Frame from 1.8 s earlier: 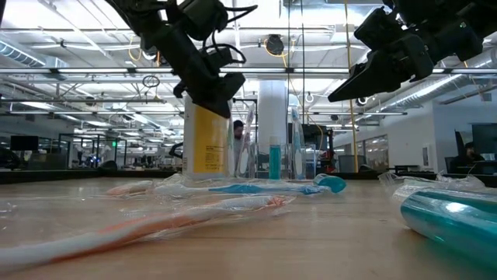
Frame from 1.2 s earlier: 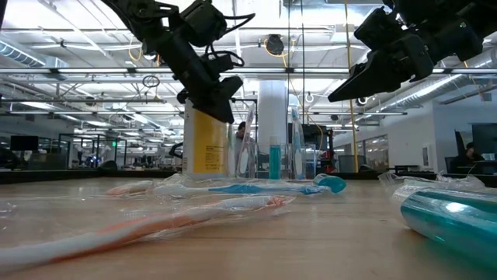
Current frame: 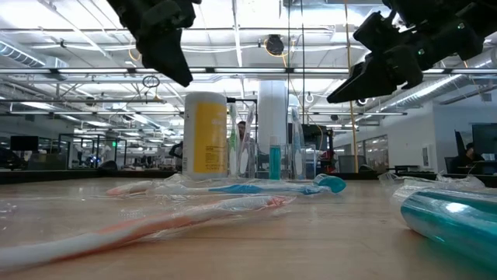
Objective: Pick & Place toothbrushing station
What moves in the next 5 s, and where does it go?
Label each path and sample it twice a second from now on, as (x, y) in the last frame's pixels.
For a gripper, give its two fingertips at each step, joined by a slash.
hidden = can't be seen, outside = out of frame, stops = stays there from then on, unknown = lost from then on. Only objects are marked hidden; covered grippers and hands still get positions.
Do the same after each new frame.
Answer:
wrapped grey and white toothbrush: (443, 184) (443, 184) (443, 184) (443, 184) (443, 184) (443, 184) (443, 184) (443, 184) (443, 183) (369, 128) (300, 74)
robot's left gripper: (188, 86)/(191, 81) (221, 54)/(225, 46) stops
robot's right gripper: (333, 98)/(328, 99) (333, 98)/(328, 99) (315, 52)/(312, 55) (382, 145)/(366, 139) (401, 118)/(384, 116) (470, 137)/(442, 137) (463, 159)/(440, 158) (469, 187)/(442, 184) (456, 189)/(451, 189) (332, 123)/(332, 122) (292, 52)/(292, 52)

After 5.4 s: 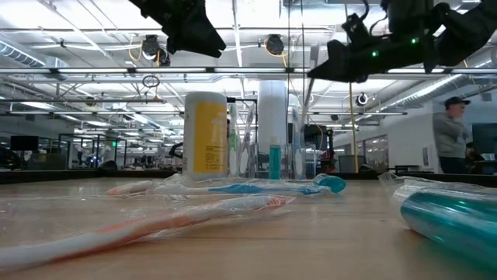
wrapped grey and white toothbrush: (308, 92) (312, 115) (312, 119) (301, 138) (299, 140) (296, 142) stops
wrapped orange and white toothbrush: (145, 187) (145, 187) (145, 187) (145, 187) (145, 187) (145, 187) (145, 187) (148, 186) (152, 184) (155, 184) (146, 181)
robot's left gripper: (221, 55)/(225, 48) (221, 55)/(225, 48) (221, 55)/(225, 48) (221, 55)/(225, 48) (221, 54)/(225, 46) (230, 40)/(235, 30) (193, 84)/(196, 78) (177, 153)/(186, 152) (166, 183)/(176, 184) (183, 181)/(187, 181) (187, 173)/(188, 173)
robot's right gripper: (308, 75)/(308, 75) (311, 99)/(312, 100) (311, 105)/(312, 105) (308, 102)/(314, 105) (298, 58)/(301, 66) (299, 31)/(299, 40) (299, 40)/(298, 48) stops

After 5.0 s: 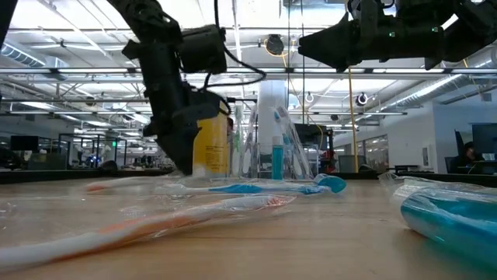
wrapped orange and white toothbrush: (146, 181) (211, 115) (234, 95) (238, 116) (238, 135) (235, 138) stops
robot's left gripper: (187, 173)/(188, 173) (224, 87)/(225, 87) (237, 63)/(237, 63) (240, 75)/(240, 75) (241, 102)/(242, 102) (227, 118)/(229, 118) (225, 127)/(228, 127) (222, 123)/(229, 125) (197, 95)/(204, 94) (182, 86)/(188, 85) (181, 88)/(189, 86)
robot's right gripper: (299, 41)/(298, 49) (299, 41)/(298, 49) (299, 42)/(298, 49) (299, 41)/(298, 49) (299, 42)/(298, 50) (299, 43)/(298, 50) (299, 43)/(298, 50) (299, 43)/(298, 50) (298, 49)/(299, 57) (297, 50)/(300, 61) (283, 48)/(286, 57)

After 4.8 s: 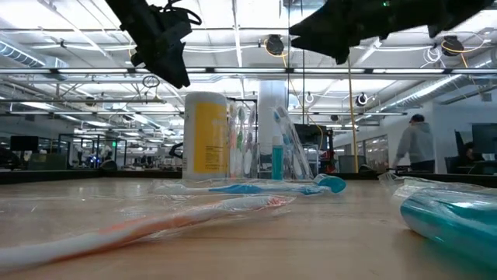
small teal mouthwash bottle: (330, 183) (330, 183) (330, 183) (330, 183) (330, 183) (316, 182) (302, 181) (285, 181) (277, 181) (274, 181) (288, 182)
robot's right gripper: (289, 33)/(291, 44) (307, 106)/(311, 113) (344, 156)/(336, 155) (328, 171)/(319, 167) (325, 153)/(317, 149) (355, 191)/(347, 187) (313, 190)/(311, 187) (286, 163)/(281, 152) (275, 157)/(272, 149) (269, 177)/(262, 165) (283, 185)/(274, 172)

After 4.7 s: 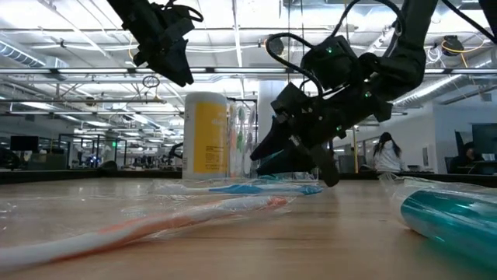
small teal mouthwash bottle: (273, 181) (297, 182) (321, 183) (325, 184) (325, 184) (320, 184) (317, 184) (299, 151) (278, 110) (265, 91) (264, 104)
robot's right gripper: (265, 182)/(258, 169) (297, 175)/(287, 162) (310, 134)/(303, 125) (359, 152)/(345, 149) (357, 153)/(346, 154) (345, 186)/(335, 185) (346, 194)/(337, 194) (333, 153)/(325, 153) (299, 94)/(293, 89) (282, 79)/(276, 72) (286, 86)/(280, 81)

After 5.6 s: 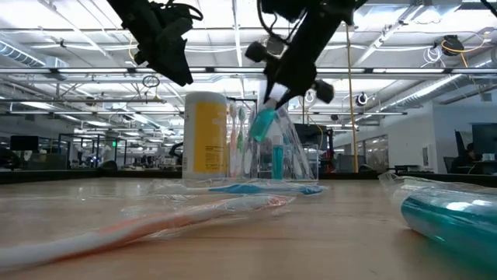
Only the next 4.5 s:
wrapped grey and white toothbrush: (295, 142) (305, 143) stops
wrapped orange and white toothbrush: (232, 140) (243, 141) stops
small teal mouthwash bottle: (264, 121) (259, 131) (266, 116) (280, 124) (280, 130) (278, 139) (276, 149) (273, 159) stops
robot's right gripper: (276, 107)/(268, 103) (270, 117)/(262, 113) (279, 104)/(271, 100) (291, 111)/(283, 107) (289, 119)/(281, 115) (289, 123)/(281, 120) (290, 140)/(281, 136) (287, 142)/(275, 132) (297, 116)/(288, 104) (310, 84)/(311, 81)

